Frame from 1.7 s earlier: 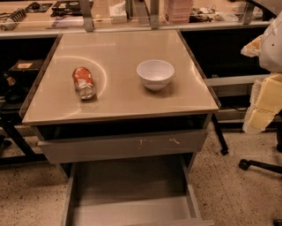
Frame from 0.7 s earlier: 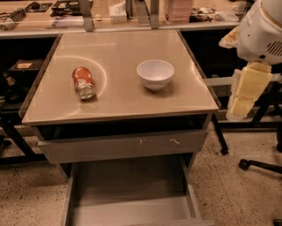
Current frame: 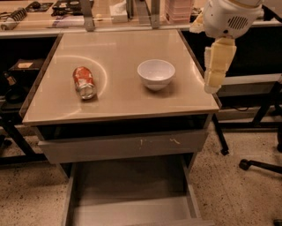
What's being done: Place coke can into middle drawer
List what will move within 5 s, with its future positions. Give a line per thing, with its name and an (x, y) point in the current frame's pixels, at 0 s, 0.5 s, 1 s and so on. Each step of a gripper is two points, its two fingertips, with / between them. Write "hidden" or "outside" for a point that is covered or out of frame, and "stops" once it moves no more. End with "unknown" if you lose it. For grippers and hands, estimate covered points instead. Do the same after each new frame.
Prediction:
robot gripper: (211, 91)/(191, 30) (196, 79)/(176, 24) (186, 72)/(167, 19) (171, 66)/(154, 14) (149, 60)/(129, 10) (137, 59)/(118, 8) (123, 62)/(105, 12) (109, 65)/(90, 20) (103, 64)/(83, 21) (95, 72)/(84, 32) (86, 77)/(80, 40)

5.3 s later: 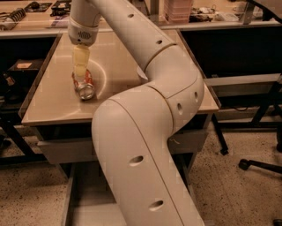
robot gripper: (79, 79)/(76, 43) (80, 79)/(77, 43) (82, 93)/(80, 54) (83, 92)/(80, 54) (82, 90)/(79, 55) (81, 91)/(79, 56) (81, 93)/(79, 59) (81, 94)/(79, 61) (81, 94)/(79, 62) (81, 96)/(79, 65) (81, 96)/(78, 66)

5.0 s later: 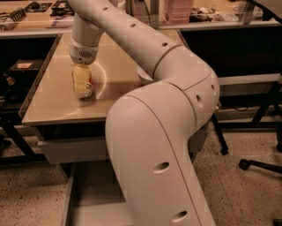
red coke can: (82, 82) (82, 81) (82, 81) (86, 79) (91, 83) (93, 89) (91, 98) (91, 110) (92, 123) (93, 136) (94, 147)
robot gripper: (81, 96)/(78, 66) (81, 95)/(78, 65) (81, 95)/(78, 65) (83, 94)/(84, 64) (87, 97)/(91, 66) (87, 105)/(94, 72) (83, 114)/(93, 80) (81, 128)/(94, 92) (78, 142)/(96, 104) (75, 157)/(99, 117) (74, 167)/(100, 127)

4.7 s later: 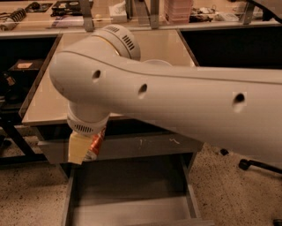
red coke can: (93, 141) (94, 149) (95, 158) (97, 173) (98, 187) (102, 196) (109, 195) (115, 192) (121, 187) (124, 188) (127, 190)
robot gripper: (74, 162)/(100, 121) (74, 170)/(100, 130) (73, 178)/(101, 139) (76, 191)/(103, 152) (80, 203)/(106, 164) (85, 211)/(110, 172) (94, 212)/(119, 171) (102, 211)/(127, 169) (107, 205)/(131, 169) (111, 206)/(135, 171) (115, 206)/(138, 174)

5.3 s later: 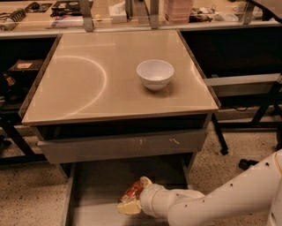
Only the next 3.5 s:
robot gripper: (120, 209)/(144, 179) (124, 211)/(146, 183) (125, 210)/(147, 183) (126, 208)/(147, 182) (126, 208)/(146, 184) (124, 209)/(145, 186) stops

